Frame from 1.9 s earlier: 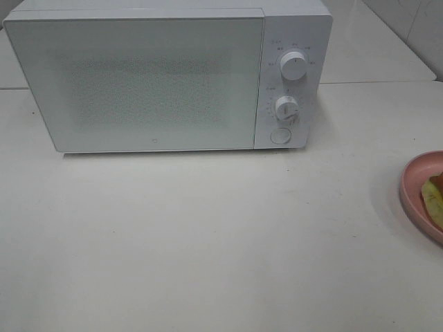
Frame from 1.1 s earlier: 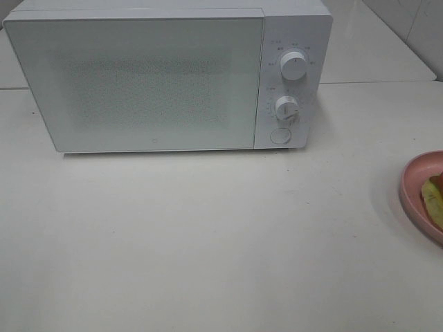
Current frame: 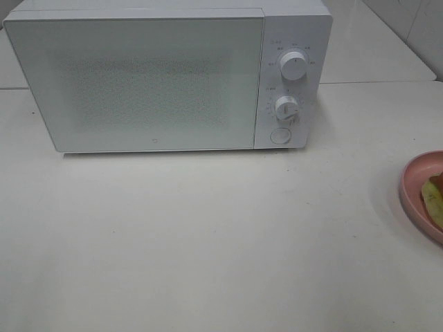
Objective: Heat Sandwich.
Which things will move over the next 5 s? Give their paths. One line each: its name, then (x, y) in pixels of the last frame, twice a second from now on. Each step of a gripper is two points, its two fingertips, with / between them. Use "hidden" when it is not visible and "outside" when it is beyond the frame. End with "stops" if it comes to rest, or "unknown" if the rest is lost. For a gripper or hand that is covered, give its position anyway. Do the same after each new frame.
black robot gripper: outside outside outside (429, 86)/(434, 85) (436, 82)/(440, 82) (368, 109)/(374, 110) (319, 128)/(324, 129) (287, 142)/(292, 142) (288, 136)/(307, 135) (303, 153)/(312, 131) (314, 165)/(310, 137)

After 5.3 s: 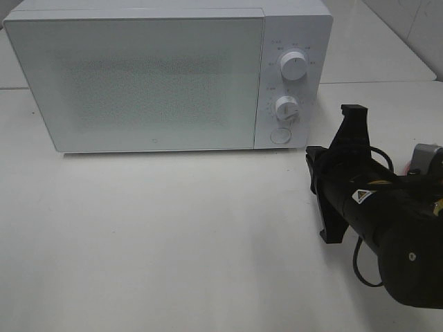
white microwave door: (142, 83) (142, 83) (142, 83) (142, 83) (142, 83) (142, 83) (142, 83) (137, 98) (103, 136) (77, 157) (66, 164)
black robot gripper: (309, 154)/(309, 148) (304, 158)/(304, 153) (297, 156)/(297, 151) (282, 145)/(282, 140) (277, 139)/(277, 134) (276, 138)/(276, 133) (277, 137)/(277, 132) (277, 137)/(277, 132) (276, 137)/(276, 132) (274, 140)/(274, 135) (272, 145)/(272, 140)

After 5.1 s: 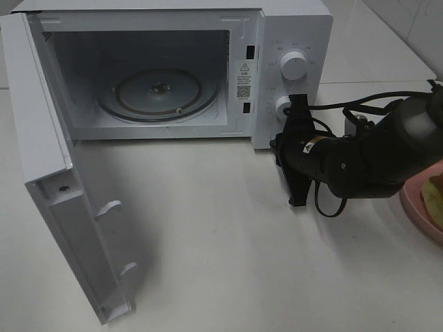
black robot gripper: (271, 146)/(271, 141) (277, 154)/(277, 149) (284, 173)/(277, 138) (310, 207)/(319, 180) (339, 241)/(372, 235) (327, 230)/(362, 220) (370, 209)/(406, 195) (385, 213)/(419, 196) (386, 223)/(421, 204) (383, 233)/(426, 214) (395, 235)/(426, 217)

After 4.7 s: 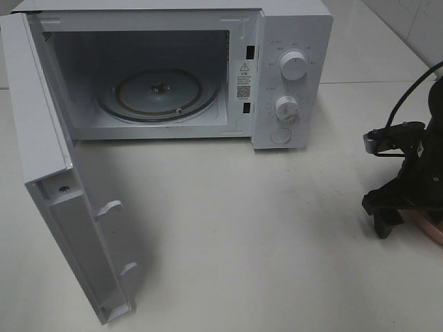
pink plate: (428, 197) (428, 197) (429, 197) (431, 195) (432, 188) (432, 181) (427, 192) (414, 201) (391, 203) (353, 193) (322, 187)
sandwich: (436, 199) (436, 199) (436, 199) (436, 199) hidden hidden hidden hidden (398, 192) (363, 182) (332, 177)
black robot gripper: (382, 237)/(429, 218) (403, 233)/(424, 216) (413, 228)/(421, 219) (418, 228)/(425, 219) (422, 223)/(429, 216) (421, 218)/(428, 211) (422, 235)/(428, 225) (419, 248)/(423, 234) (411, 239)/(414, 224) (380, 228)/(383, 213) (356, 219)/(358, 205)

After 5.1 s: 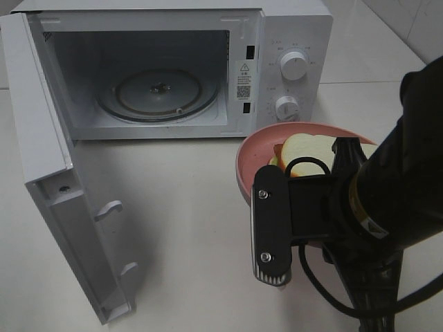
pink plate: (316, 186) (282, 179) (261, 173) (245, 160) (227, 161) (223, 160) (196, 154) (170, 147) (152, 138) (140, 127) (135, 114)
sandwich: (325, 176) (294, 169) (274, 163) (256, 150) (236, 151) (232, 150) (206, 144) (180, 137) (162, 129) (150, 120) (145, 108)
black robot gripper: (352, 218)/(353, 203) (325, 207)/(325, 193) (309, 200)/(310, 187) (298, 185)/(298, 172) (287, 182)/(288, 170) (284, 180)/(284, 167) (253, 168)/(253, 158) (222, 157)/(222, 148) (199, 146)/(200, 138) (183, 136)/(184, 128) (172, 125)/(173, 117)

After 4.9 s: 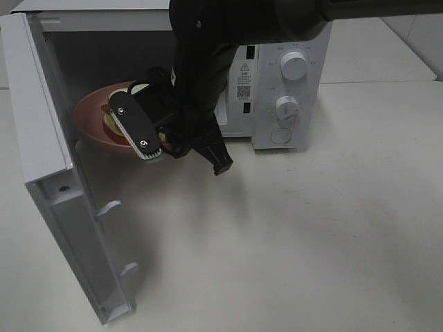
pink plate: (132, 118) (147, 99) (161, 91) (166, 90) (166, 95) stops
sandwich: (142, 112) (158, 93) (170, 85) (175, 85) (174, 89) stops
black robot gripper: (172, 127)/(173, 120) (171, 116)/(172, 109) (179, 109)/(179, 102) (184, 109)/(184, 101) (185, 116)/(186, 107) (180, 131)/(184, 100) (181, 130)/(186, 99) (206, 146)/(211, 113) (230, 162)/(237, 127) (258, 178)/(271, 149) (303, 196)/(339, 201)

